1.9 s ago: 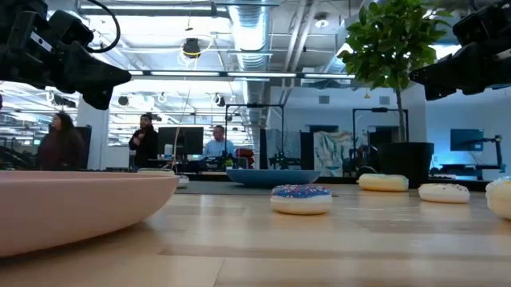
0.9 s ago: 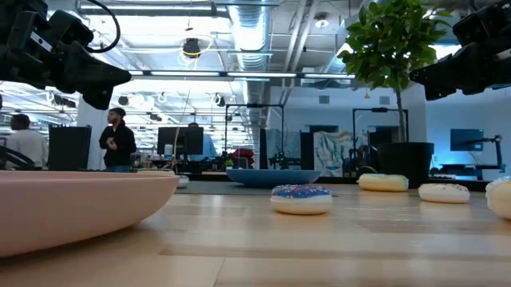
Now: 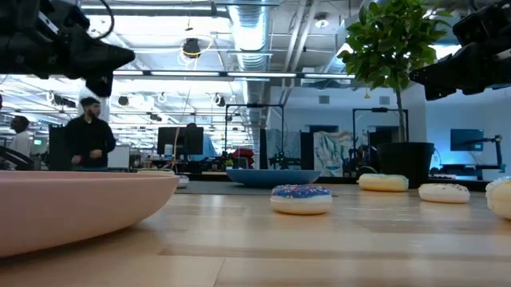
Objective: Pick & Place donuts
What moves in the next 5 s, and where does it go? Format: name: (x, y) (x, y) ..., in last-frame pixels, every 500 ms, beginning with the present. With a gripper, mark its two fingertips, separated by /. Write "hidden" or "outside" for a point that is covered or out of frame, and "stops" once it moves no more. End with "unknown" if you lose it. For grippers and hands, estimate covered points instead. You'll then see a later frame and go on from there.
robot's left gripper: (135, 55)/(135, 55) (168, 55)/(170, 53) (162, 105)/(179, 105) (145, 139)/(163, 140) (142, 166)/(157, 169) (140, 169)/(155, 171) (134, 180)/(151, 182) (135, 180)/(152, 181) (138, 180)/(154, 181) (143, 179)/(156, 180) (144, 179)/(157, 179)

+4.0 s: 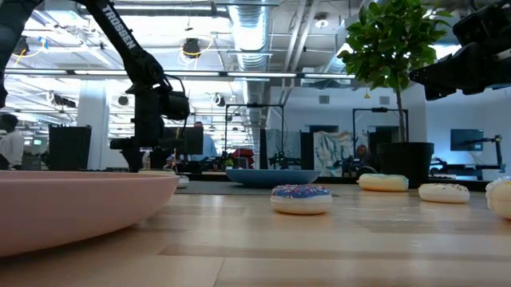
pale yellow donut: (157, 175) (160, 172) (163, 169) (183, 155) (243, 132) (267, 155) hidden hidden hidden hidden hidden
robot's left gripper: (138, 180)/(154, 181) (143, 179)/(156, 180) (144, 179)/(157, 179) (167, 161)/(179, 161) (235, 130)/(248, 127) (255, 168)/(268, 165) (254, 170)/(268, 168) (253, 161)/(268, 158) (266, 102)/(274, 98) (284, 48)/(284, 48) (248, 57)/(248, 57)

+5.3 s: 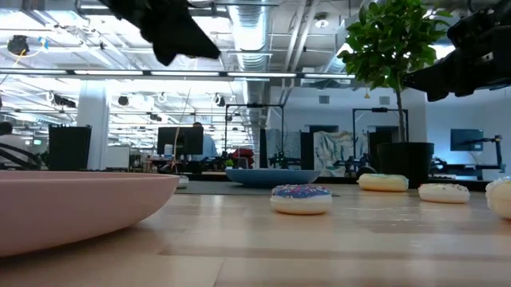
white sprinkled donut: (444, 193) (444, 193) (444, 193) (444, 193) (444, 193) (444, 193) (444, 193) (432, 182) (335, 118) (150, 46) (115, 121)
robot's left gripper: (220, 54)/(220, 54) (162, 70)/(162, 70) (143, 56)/(143, 56) (142, 60)/(142, 60) (142, 60)/(142, 60) (142, 60)/(142, 60) (143, 60)/(143, 60) (143, 60)/(143, 60) (143, 60)/(143, 60) (140, 68)/(140, 68) (138, 73)/(138, 73)
robot's right gripper: (400, 84)/(400, 84) (383, 61)/(383, 61) (394, 105)/(394, 105) (421, 128)/(434, 129) (422, 171)/(453, 167) (430, 204)/(460, 201) (431, 204)/(455, 203) (441, 204)/(457, 202) (285, 81)/(307, 104) (123, 36)/(159, 66) (79, 120)/(133, 149)

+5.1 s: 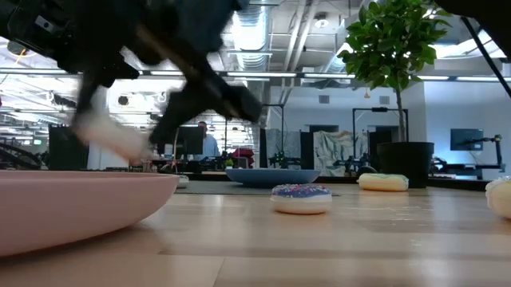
white sprinkled donut: (112, 136) (110, 160) (100, 177) (93, 191) stops
robot's left gripper: (138, 73)/(138, 73) (138, 73)/(138, 73) (138, 73)/(138, 73) (140, 69)/(140, 69) (152, 59)/(149, 50) (171, 62)/(173, 51) (73, 97)/(65, 90) (13, 127)/outside outside outside outside
robot's right gripper: (89, 143)/(142, 167) (75, 155)/(141, 183) (93, 115)/(154, 148) (247, 68)/(265, 82) (396, 109)/(397, 117) (441, 133)/(437, 135) (443, 158)/(441, 159) (443, 158)/(441, 159) (439, 156)/(438, 158) (435, 154)/(434, 155) (434, 154)/(434, 155)

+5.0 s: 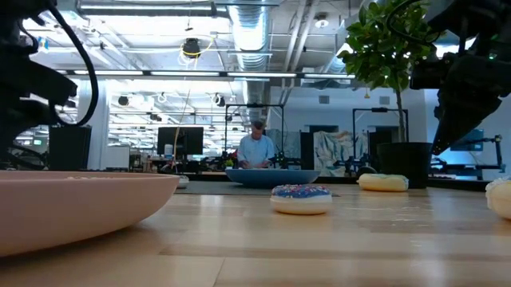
light blue frosted donut: hidden hidden (6, 166) (113, 115) (224, 109) (252, 138) (254, 155) (255, 165) stops
robot's left gripper: outside outside outside (108, 134)/(106, 131) (234, 101)/(238, 102) (249, 165)/(253, 165) (247, 167)/(254, 167) (241, 139)/(247, 138) (224, 95)/(229, 88) (177, 89)/(178, 89) (127, 129)/(127, 129)
robot's right gripper: (434, 154)/(434, 155) (432, 153)/(432, 155) (430, 153)/(430, 154) (429, 152)/(429, 154) (421, 147)/(421, 149) (419, 146)/(420, 148) (412, 146)/(414, 148) (410, 147)/(412, 149) (411, 147)/(412, 149) (394, 135)/(396, 138) (321, 81)/(324, 85)

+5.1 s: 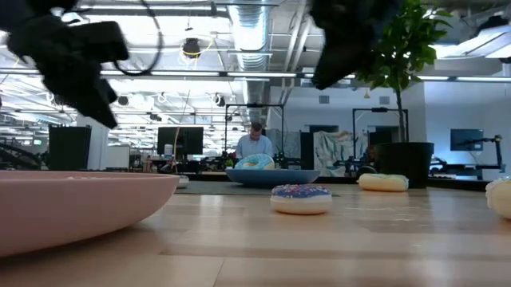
dark blue sprinkled donut: (301, 199) (301, 199) (301, 199) (301, 199) (301, 199) (301, 199) (301, 199) (288, 186) (223, 119) (158, 53) (84, 55)
robot's left gripper: (117, 126)/(117, 126) (80, 103)/(80, 103) (72, 105)/(72, 105) stops
robot's right gripper: (313, 87)/(317, 90) (273, 109)/(302, 122) (277, 125)/(337, 143) (266, 175)/(330, 187) (273, 190)/(332, 198) (276, 190)/(325, 198) (273, 206)/(323, 211) (275, 206)/(325, 211) (284, 208)/(322, 211) (205, 111)/(242, 135) (57, 20)/(94, 64)

